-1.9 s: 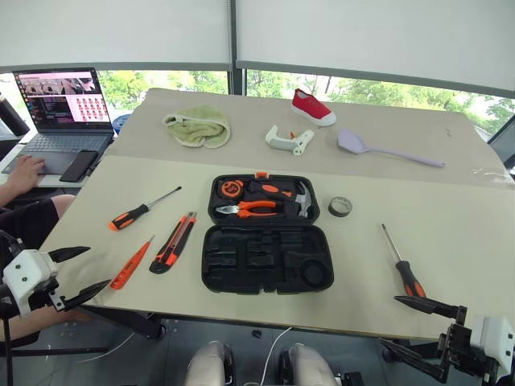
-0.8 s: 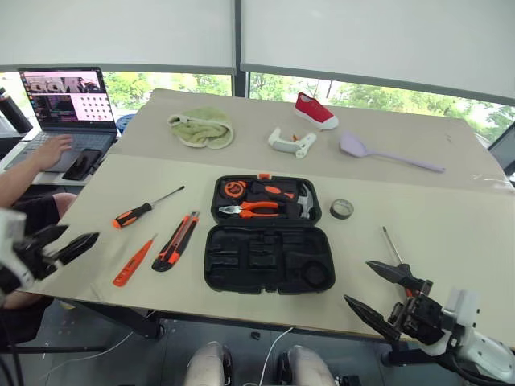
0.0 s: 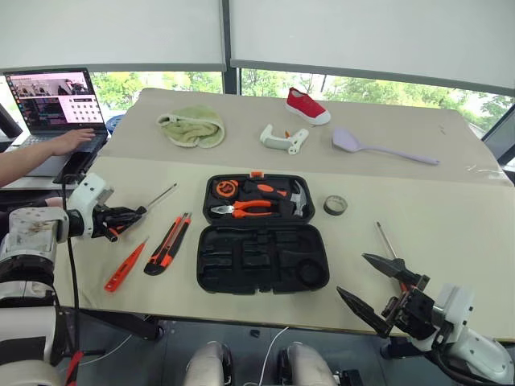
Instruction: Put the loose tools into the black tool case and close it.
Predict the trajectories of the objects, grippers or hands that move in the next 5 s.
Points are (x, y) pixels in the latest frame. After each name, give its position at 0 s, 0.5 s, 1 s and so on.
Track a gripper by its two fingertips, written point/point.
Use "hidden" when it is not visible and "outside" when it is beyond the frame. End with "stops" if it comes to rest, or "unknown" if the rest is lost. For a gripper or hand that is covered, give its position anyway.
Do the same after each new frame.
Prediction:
black and orange screwdriver: (140, 212) (232, 220) (245, 231) (250, 234) (255, 234) stops
black and orange screwdriver: (406, 268) (406, 268) (406, 268) (406, 268) (406, 268) (406, 268) (406, 268) (403, 264) (360, 232) (281, 239) (267, 241)
left gripper: (135, 211)/(142, 216) (225, 218)/(231, 226) (243, 228)/(242, 234) (254, 215)/(258, 222) (254, 230)/(254, 234) (250, 231)/(250, 240) (223, 230)/(226, 262) (208, 229)/(213, 274) (200, 228)/(208, 269) (182, 234)/(196, 270) (174, 245)/(189, 280)
right gripper: (361, 255)/(336, 286) (371, 248)/(349, 282) (369, 253)/(348, 287) (367, 256)/(347, 287) (367, 255)/(346, 285) (391, 260)/(365, 284) (420, 270)/(390, 287) (423, 274)/(404, 281) (369, 235)/(365, 247) (294, 235)/(291, 247) (278, 236)/(275, 246)

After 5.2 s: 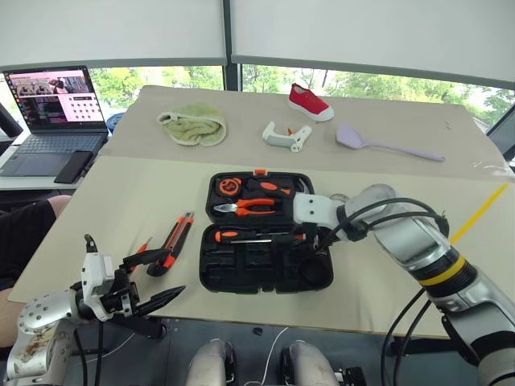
black and orange screwdriver: (269, 240) (270, 240) (268, 245) (267, 246) (267, 246) (268, 246) (272, 248) (275, 247) stops
orange voltage tester pen: (131, 265) (131, 265) (131, 265) (131, 265) (131, 265) (131, 265) (131, 265) (131, 265) (129, 266) (123, 268) (208, 233)
left gripper: (171, 250)/(186, 285) (169, 253)/(183, 288) (170, 251)/(185, 286) (172, 248)/(186, 282) (171, 248)/(185, 283) (171, 249)/(184, 283) (88, 258)/(113, 281) (35, 284)/(68, 293) (115, 254)/(142, 266) (123, 261)/(133, 266) (206, 227)/(205, 240)
right gripper: (278, 236)/(275, 245) (282, 236)/(278, 246) (274, 242)/(270, 251) (269, 244)/(266, 255) (266, 242)/(264, 250) (265, 240)/(263, 245) (308, 229)/(303, 250) (349, 246)/(343, 289) (315, 228)/(315, 280) (314, 232)/(312, 281) (336, 227)/(332, 273)

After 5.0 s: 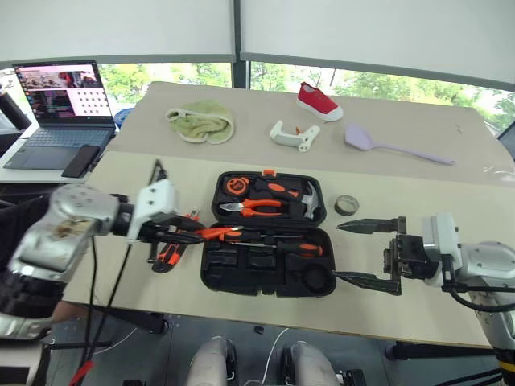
orange voltage tester pen: (208, 233) (231, 243) (238, 250) stops
left gripper: (206, 227)/(205, 240) (225, 237)/(226, 249) (232, 246)/(232, 257) (242, 249)/(245, 262) (246, 250)/(246, 258) (224, 245)/(228, 257) (166, 231)/(179, 261) (237, 244)/(237, 248) (244, 243)/(242, 247) (214, 243)/(215, 249) (101, 248)/(118, 263)
right gripper: (336, 227)/(332, 273) (340, 232)/(333, 276) (342, 234)/(332, 278) (342, 237)/(332, 280) (341, 239)/(331, 282) (346, 241)/(335, 283) (356, 245)/(345, 284) (350, 241)/(340, 280) (350, 242)/(338, 281) (353, 242)/(340, 280) (358, 246)/(345, 285)

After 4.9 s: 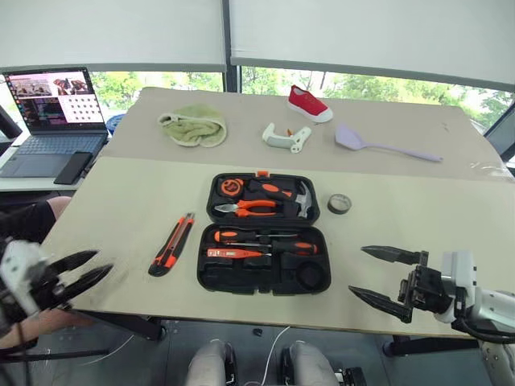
orange and black utility knife: (172, 244) (172, 244) (177, 242) (161, 226) (191, 238) (227, 257) (259, 273) stops
left gripper: (99, 251)/(113, 265) (111, 239)/(138, 255) (170, 236)/(192, 247) (155, 224)/(171, 234) (183, 232)/(193, 247) (215, 250)/(220, 266) (242, 264)/(245, 284) (264, 232)/(262, 265) (259, 273)/(260, 279) (263, 273)/(262, 277) (265, 270)/(264, 274)
right gripper: (360, 249)/(348, 286) (346, 236)/(333, 277) (337, 234)/(323, 274) (340, 233)/(325, 273) (344, 236)/(330, 276) (350, 239)/(336, 280) (354, 240)/(340, 281) (351, 239)/(337, 278) (349, 238)/(334, 277) stops

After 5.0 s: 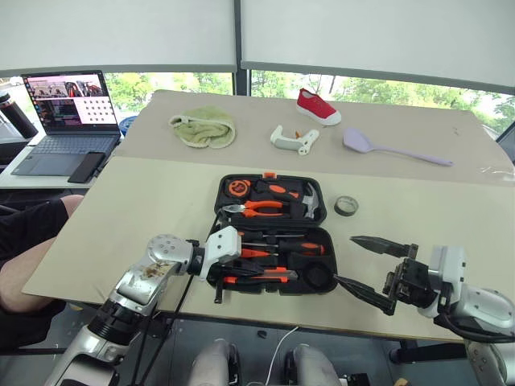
black and orange screwdriver: (261, 236) (260, 236) (257, 236) (257, 236) (257, 236) (257, 236) (257, 236) (257, 236) (257, 236) (266, 237) (281, 240)
black and orange screwdriver: (281, 247) (280, 247) (278, 246) (278, 246) (278, 246) (278, 246) (278, 246) (278, 246) (278, 246) (287, 248) (303, 253)
orange voltage tester pen: (243, 253) (242, 253) (240, 253) (240, 253) (240, 253) (240, 253) (240, 253) (240, 253) (240, 253) (249, 255) (265, 258)
orange and black utility knife: (257, 276) (257, 276) (255, 276) (255, 276) (255, 276) (255, 276) (255, 276) (255, 276) (255, 276) (263, 277) (279, 282)
roll of black tape: (340, 205) (340, 205) (340, 205) (341, 205) (338, 208) (322, 237) (318, 266) (316, 275) (316, 275) (325, 278) (342, 285)
black tool case: (270, 236) (269, 235) (267, 235) (267, 235) (267, 235) (267, 235) (267, 235) (267, 235) (267, 235) (277, 236) (293, 240)
left gripper: (265, 270)/(264, 274) (234, 246)/(240, 258) (174, 199)/(191, 230) (197, 201)/(209, 232) (209, 205)/(223, 236) (214, 223)/(222, 260) (216, 236)/(222, 276) (203, 226)/(212, 259) (194, 217)/(201, 233) (222, 224)/(220, 230) (233, 226)/(234, 233)
right gripper: (349, 238)/(333, 275) (373, 244)/(352, 274) (412, 241)/(383, 259) (363, 183)/(344, 205) (333, 204)/(325, 219) (321, 237)/(314, 250) (318, 268)/(313, 280) (324, 260)/(324, 275) (328, 230)/(331, 245) (332, 231)/(335, 237) (354, 236)/(354, 242)

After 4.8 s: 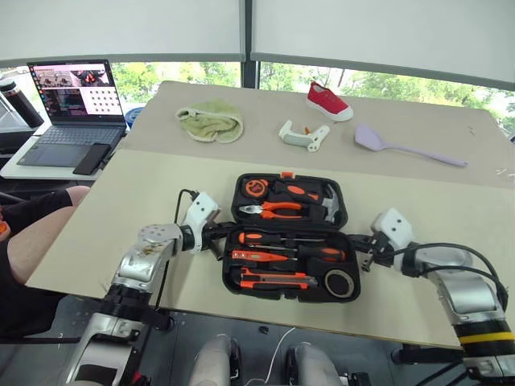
orange voltage tester pen: (262, 257) (268, 261) (270, 263) (270, 263) (265, 260) (259, 258) (253, 253) hidden hidden hidden hidden
orange and black utility knife: (276, 280) (282, 284) (285, 286) (285, 286) (278, 284) (271, 281) (264, 275) hidden hidden hidden hidden
roll of black tape: (339, 283) (347, 288) (350, 290) (350, 290) (343, 290) (337, 290) (331, 285) hidden hidden hidden hidden
black tool case: (291, 239) (297, 243) (300, 244) (300, 244) (296, 239) (293, 234) (287, 251) (285, 266) (285, 263) (288, 241) (287, 233)
left gripper: (237, 224)/(234, 230) (228, 229)/(233, 237) (211, 195)/(233, 207) (245, 205)/(249, 210) (238, 200)/(240, 206) (230, 196)/(231, 201) (222, 209)/(222, 214) (223, 210)/(224, 213) (231, 210)/(231, 214) (233, 189)/(233, 193) (265, 208)/(265, 212)
right gripper: (346, 236)/(348, 242) (366, 236)/(362, 241) (382, 206)/(360, 214) (344, 206)/(342, 211) (352, 207)/(351, 213) (361, 209)/(359, 214) (355, 253)/(352, 257) (338, 308)/(336, 311) (323, 311)/(322, 315) (325, 278)/(324, 282) (319, 270)/(318, 273)

